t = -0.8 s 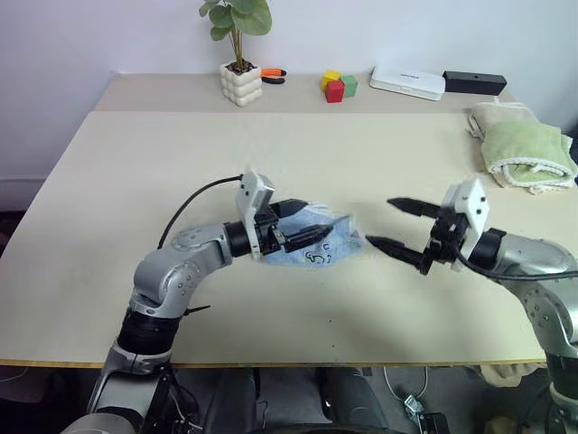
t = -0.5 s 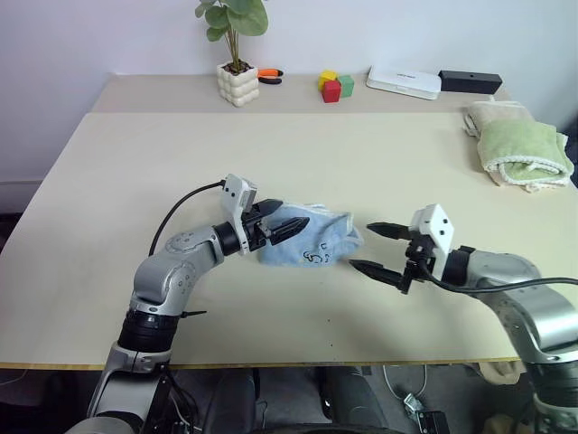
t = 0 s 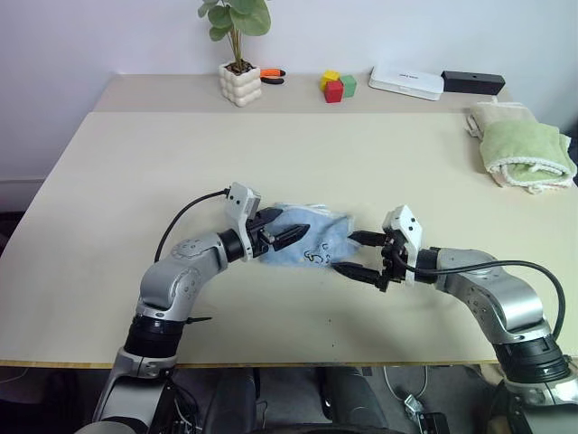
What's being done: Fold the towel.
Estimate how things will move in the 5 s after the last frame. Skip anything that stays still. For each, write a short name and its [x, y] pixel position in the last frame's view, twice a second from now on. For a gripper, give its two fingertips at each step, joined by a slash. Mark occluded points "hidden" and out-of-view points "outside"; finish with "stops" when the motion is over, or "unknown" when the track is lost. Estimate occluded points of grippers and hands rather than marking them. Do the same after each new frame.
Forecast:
left gripper: [284, 210]/[310, 226] [282, 208]/[309, 222] [281, 207]/[308, 220] [280, 209]/[307, 222] [280, 210]/[307, 222] [270, 181]/[292, 188] [276, 172]/[288, 173] [256, 176]/[278, 182] [237, 181]/[268, 191] [228, 193]/[251, 222] [216, 212]/[235, 250]
right gripper: [348, 236]/[331, 265] [357, 259]/[354, 297] [354, 254]/[349, 295] [351, 261]/[347, 304] [358, 259]/[356, 302] [355, 177]/[342, 197] [338, 184]/[327, 186] [355, 178]/[335, 182] [372, 172]/[343, 178] [330, 207]/[304, 220] [323, 215]/[300, 232]

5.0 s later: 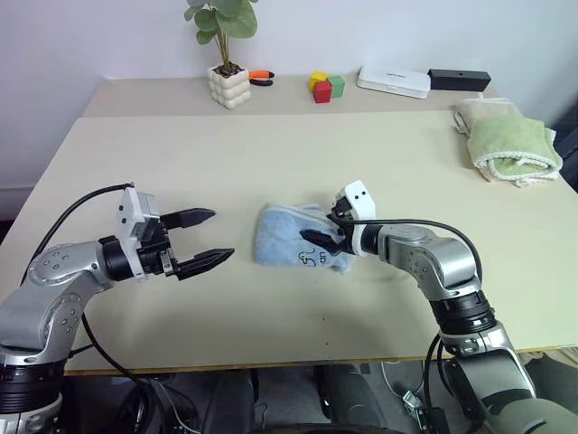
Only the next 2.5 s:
light blue towel: [302, 237] [298, 225] [435, 218] [480, 223] [491, 229] [491, 229]
left gripper: [216, 212]/[235, 250] [230, 203]/[251, 239] [261, 187]/[277, 223] [277, 183]/[291, 221] [273, 187]/[290, 224] [261, 183]/[278, 218]
right gripper: [323, 215]/[300, 232] [310, 223]/[305, 221] [436, 218]/[440, 215] [480, 222]/[485, 217] [497, 207]/[490, 203] [462, 140]/[416, 162]

